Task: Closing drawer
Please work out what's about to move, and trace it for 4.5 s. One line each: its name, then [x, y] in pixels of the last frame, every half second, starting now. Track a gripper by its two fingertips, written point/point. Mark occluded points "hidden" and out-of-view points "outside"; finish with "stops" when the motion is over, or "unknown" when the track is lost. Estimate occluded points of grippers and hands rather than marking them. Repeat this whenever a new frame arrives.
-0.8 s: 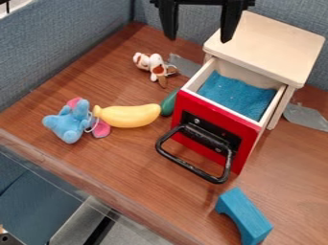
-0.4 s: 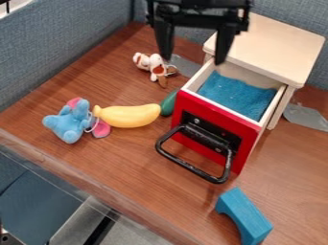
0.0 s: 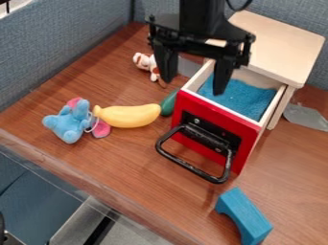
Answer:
red-front drawer with black handle: [221, 119] [221, 119] [221, 119] [226, 113] [233, 102] [241, 92] [247, 84] [250, 80] stops
black robot gripper: [167, 83]/[218, 95] [169, 109]/[213, 125] [171, 135]/[209, 156] [178, 138]/[213, 159] [189, 126]/[223, 145] [199, 114]/[233, 130] [206, 115]/[238, 129] [208, 118]/[240, 131] [204, 107]/[239, 121] [198, 94]/[236, 109]

